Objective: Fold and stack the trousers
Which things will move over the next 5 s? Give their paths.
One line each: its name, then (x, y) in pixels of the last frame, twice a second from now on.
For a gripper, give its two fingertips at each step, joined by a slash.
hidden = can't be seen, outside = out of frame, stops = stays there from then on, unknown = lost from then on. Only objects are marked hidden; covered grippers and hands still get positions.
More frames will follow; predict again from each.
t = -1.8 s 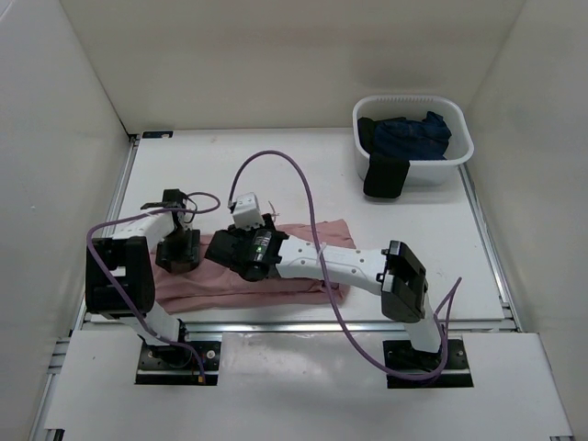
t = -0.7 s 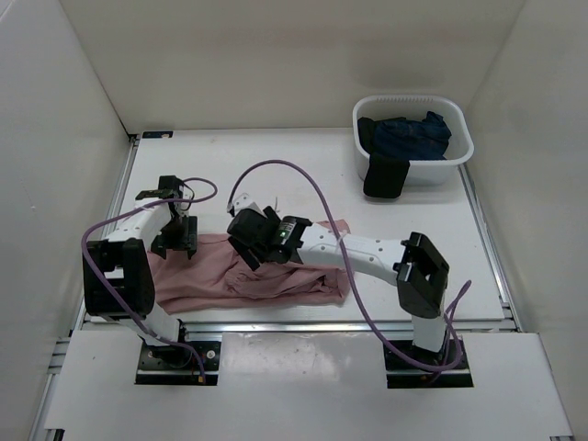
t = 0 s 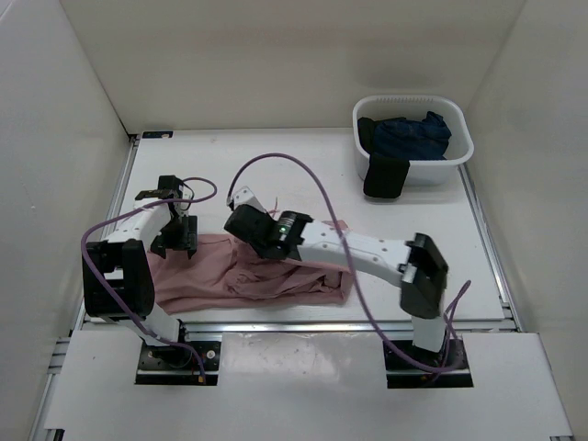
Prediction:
pink trousers: (249, 267) (250, 267) (249, 269) (248, 270) (251, 271) (260, 271) (263, 271) (262, 270) (291, 261) (297, 253) (272, 257)
robot's left gripper: (167, 257)/(190, 256) (167, 257)/(190, 257) (167, 258)/(190, 258) (161, 231)/(186, 231) (228, 248)/(249, 254) (232, 269)/(252, 278) (232, 267)/(252, 277) (231, 263)/(251, 273) (213, 238)/(238, 244) (165, 234)/(192, 230) (196, 271)/(217, 266)
robot's right gripper: (267, 241)/(267, 241) (259, 285)/(259, 285) (241, 280)/(255, 265) (315, 268)/(315, 268) (325, 284)/(325, 284) (335, 272)/(335, 272) (334, 265)/(365, 274) (350, 277)/(377, 288) (371, 270)/(371, 270) (347, 213)/(348, 213) (266, 232)/(267, 231)

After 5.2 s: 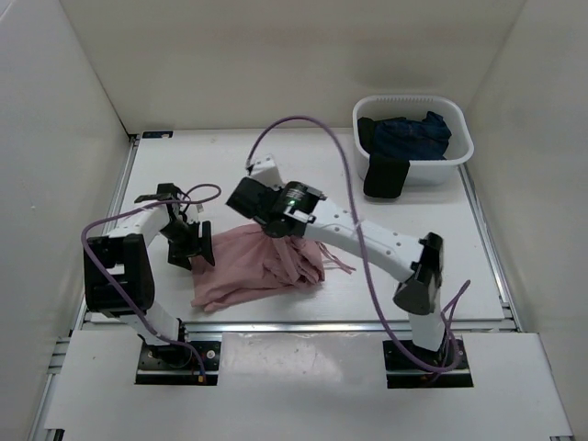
pink trousers: (260, 261) (328, 229) (350, 253) (329, 258) (328, 262) (330, 270) (328, 270) (324, 271) (318, 267) (309, 252) (306, 250)
robot's left gripper: (193, 268)/(215, 263) (196, 256)/(219, 253) (199, 244)/(222, 243) (196, 244)/(220, 243) (228, 233)/(251, 239) (239, 295)/(258, 312) (250, 267)/(270, 286) (254, 242)/(276, 250) (268, 245)/(268, 245) (252, 213)/(263, 215) (167, 177)/(198, 176)
robot's right gripper: (281, 216)/(282, 216) (392, 185)/(394, 186) (313, 220)/(314, 220) (258, 271)/(283, 255) (322, 249)/(325, 248) (332, 284)/(333, 284) (351, 234)/(382, 247) (375, 270)/(401, 284) (372, 282)/(374, 283) (350, 261)/(365, 271) (382, 242)/(412, 257)

